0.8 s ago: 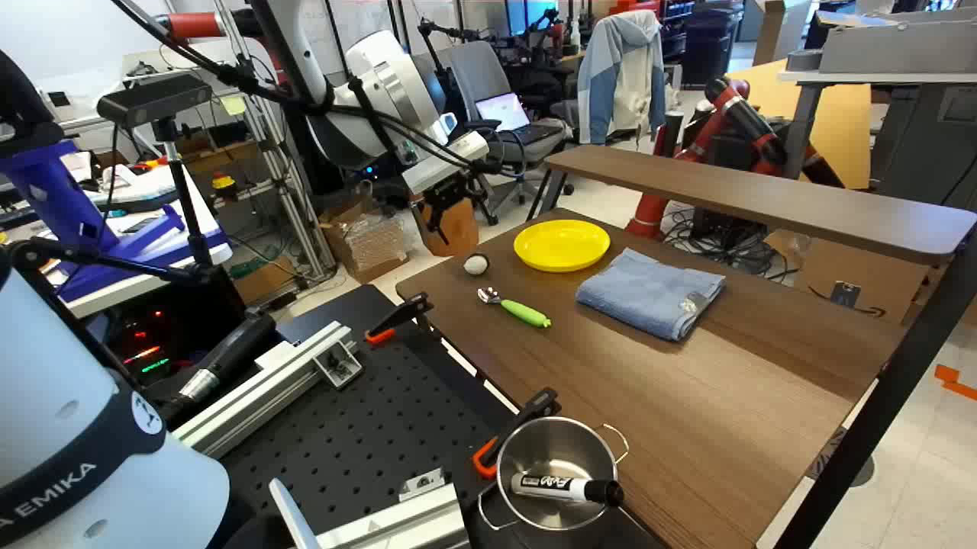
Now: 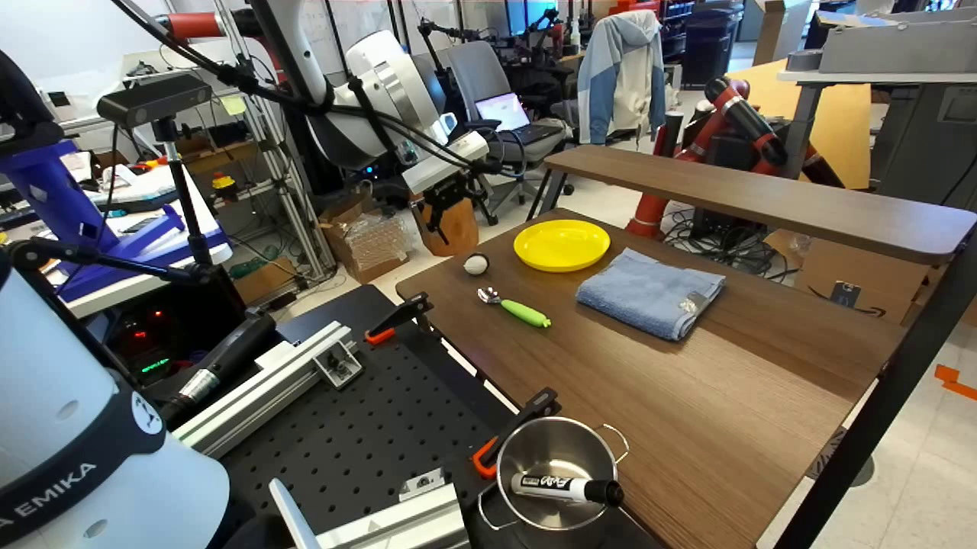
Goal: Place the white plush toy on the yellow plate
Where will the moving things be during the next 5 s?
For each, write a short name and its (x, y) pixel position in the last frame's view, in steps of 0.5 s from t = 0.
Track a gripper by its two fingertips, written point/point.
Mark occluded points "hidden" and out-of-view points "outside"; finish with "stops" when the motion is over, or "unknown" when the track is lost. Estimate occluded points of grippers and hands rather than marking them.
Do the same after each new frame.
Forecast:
white plush toy: (476, 264) (476, 264) (476, 264) (476, 264) (476, 264) (479, 262) (477, 248) (491, 218) (516, 212) (538, 229) (557, 244)
gripper: (486, 217)/(449, 240) (486, 217)/(449, 240) (486, 218)/(449, 241) (491, 237)/(453, 258) (495, 250)/(459, 268) (488, 259)/(474, 266) (483, 254)/(474, 259) (486, 209)/(477, 215) (531, 203)/(521, 208) (550, 225)/(540, 229) (562, 244)/(552, 247)

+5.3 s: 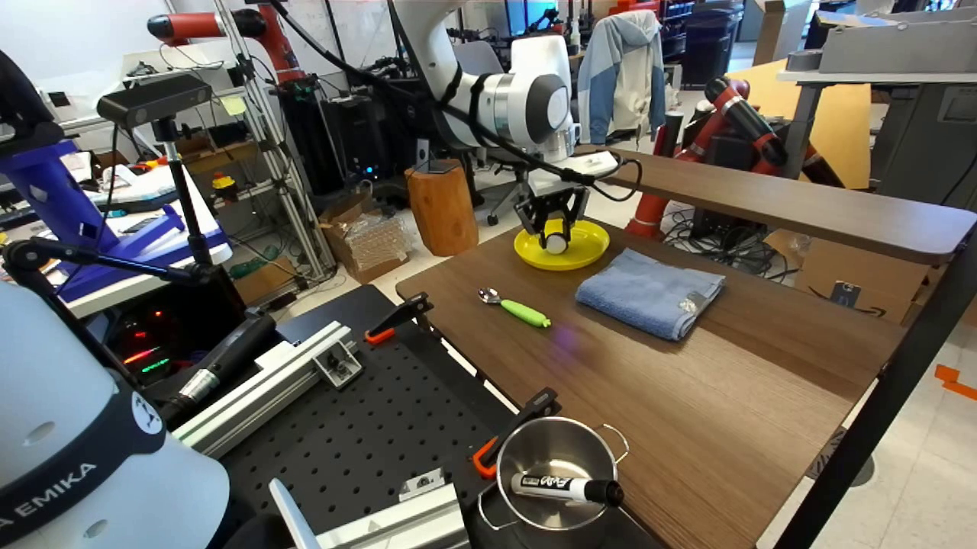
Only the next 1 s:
gripper: (566, 239)/(544, 246) (573, 214)/(532, 228) (570, 190)/(528, 206)

